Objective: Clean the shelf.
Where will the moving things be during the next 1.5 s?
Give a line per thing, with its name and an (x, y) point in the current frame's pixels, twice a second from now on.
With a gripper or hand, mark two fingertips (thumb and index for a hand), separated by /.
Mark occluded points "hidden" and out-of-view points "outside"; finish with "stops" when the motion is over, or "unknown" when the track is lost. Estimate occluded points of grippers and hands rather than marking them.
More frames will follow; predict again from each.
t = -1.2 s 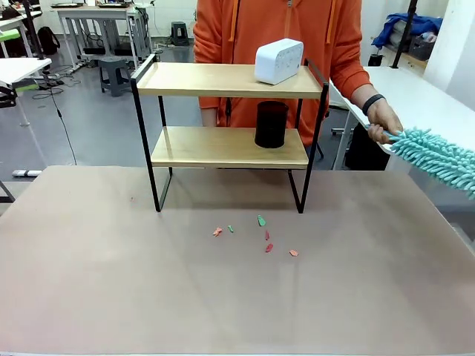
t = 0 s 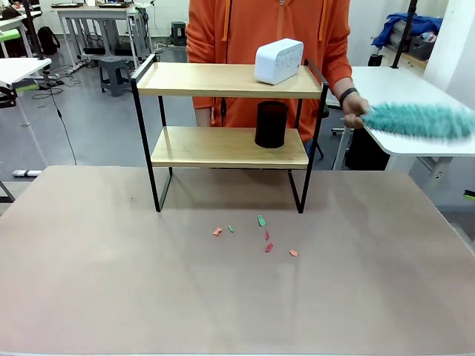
teal microfiber duster: (414, 121) (315, 28) (273, 31) (273, 31)
hand on the left: (211, 149)/(206, 161) (198, 150)/(194, 162) (189, 151)/(186, 162) (186, 151)/(183, 162)
hand on the right: (366, 113)/(359, 125) (307, 70)/(304, 79) (275, 77)/(273, 88) (275, 77)/(272, 88)
robot's left gripper: (17, 33)/(37, 81) (96, 107)/(100, 146) (121, 137)/(122, 172) (116, 132)/(117, 168)
robot's right gripper: (463, 191)/outside (404, 172)/(416, 132) (365, 159)/(373, 119) (373, 162)/(381, 122)

